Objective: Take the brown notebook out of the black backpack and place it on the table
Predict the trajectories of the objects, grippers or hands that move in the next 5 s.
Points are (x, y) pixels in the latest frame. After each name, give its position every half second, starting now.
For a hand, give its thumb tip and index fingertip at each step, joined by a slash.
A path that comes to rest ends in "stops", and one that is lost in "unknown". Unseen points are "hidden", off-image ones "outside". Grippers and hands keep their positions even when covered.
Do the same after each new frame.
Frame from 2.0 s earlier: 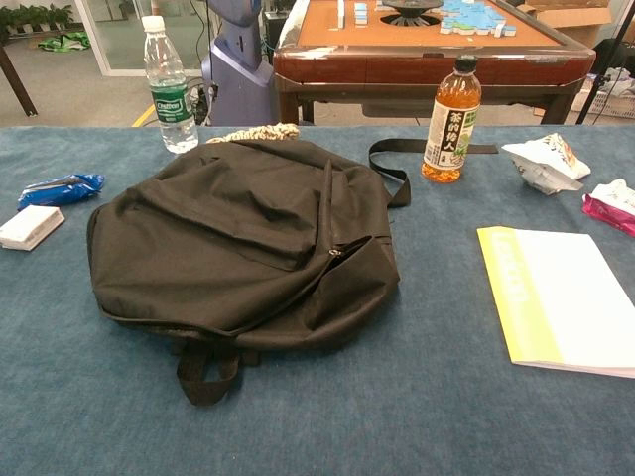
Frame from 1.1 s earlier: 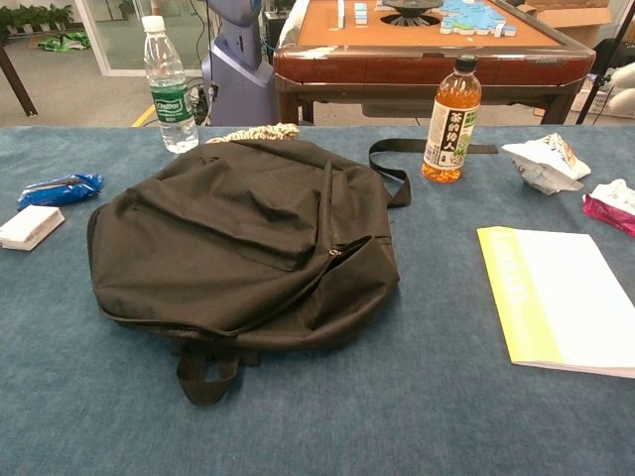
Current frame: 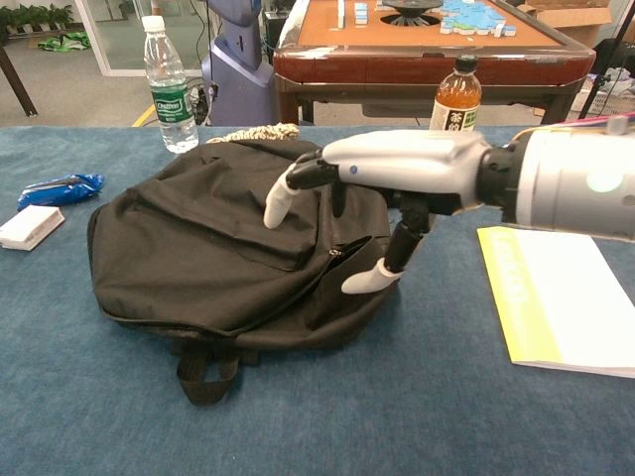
black backpack: (246, 248) (246, 248) (246, 248) (246, 248) (248, 247) (253, 230) (258, 223) stops
left robot hand: outside outside outside outside outside outside (0, 164)/(30, 112) (76, 180)/(119, 156) (138, 230)/(175, 210) (185, 255)/(219, 228) (206, 272)/(241, 235)
right robot hand: (343, 289)/(270, 225) (294, 314)/(224, 260) (269, 325)/(204, 275) (251, 319)/(216, 292) (247, 273)/(241, 260) (292, 169)/(291, 125) (335, 148)/(344, 103) (298, 136)/(306, 96) (282, 131)/(291, 92) (280, 132)/(289, 93) (297, 140)/(307, 98)

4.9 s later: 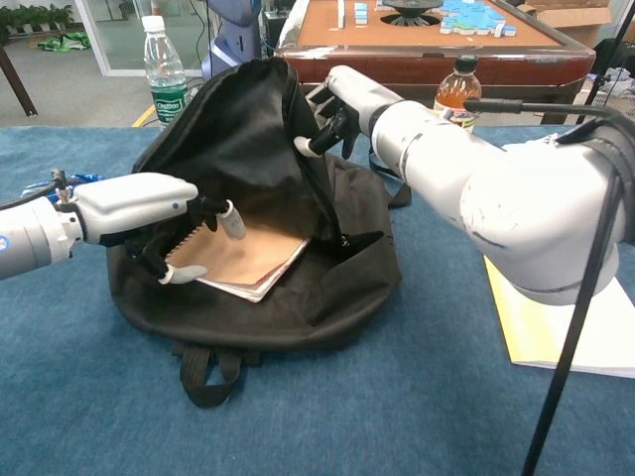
brown spiral notebook: (239, 247) (239, 247) (239, 247) (242, 247) (248, 246) (252, 243) (249, 234) (245, 225) (229, 212) (185, 195) (115, 148)
left robot hand: (206, 270)/(240, 236) (205, 279)/(247, 231) (203, 288)/(252, 219) (213, 287)/(260, 216) (226, 282)/(263, 226) (233, 274)/(254, 237) (232, 249)/(241, 230) (229, 231)/(232, 220) (202, 213)/(205, 201) (131, 179)/(137, 166) (46, 107)/(55, 92)
right robot hand: (296, 141)/(306, 98) (303, 139)/(314, 97) (306, 140)/(317, 97) (306, 142)/(317, 100) (305, 147)/(315, 105) (304, 148)/(314, 106) (304, 144)/(314, 101) (307, 138)/(317, 96) (310, 135)/(321, 94) (316, 138)/(328, 96) (319, 148)/(329, 105)

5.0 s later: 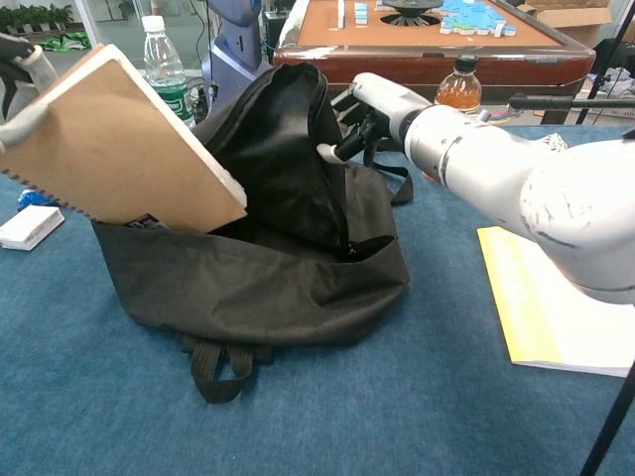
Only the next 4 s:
black backpack: (261, 223) (263, 227) (265, 227) (265, 229) (264, 236) (259, 248) stops
brown spiral notebook: (115, 148) (95, 105) (74, 82) (50, 73) (32, 65) (40, 69) (76, 85) (114, 130) (154, 213)
left robot hand: (46, 107)/(55, 92) (17, 37)/(25, 24) (0, 10)/(4, 0) (0, 0)/(0, 0) (0, 0)/(0, 0) (4, 3)/(5, 2) (27, 20)/(33, 11) (82, 87)/(88, 74) (90, 111)/(113, 63)
right robot hand: (319, 148)/(329, 105) (317, 174)/(329, 126) (330, 180)/(344, 133) (334, 174)/(347, 129) (333, 188)/(337, 142) (329, 227)/(293, 176) (363, 206)/(310, 125) (437, 158)/(378, 63) (529, 123)/(472, 27)

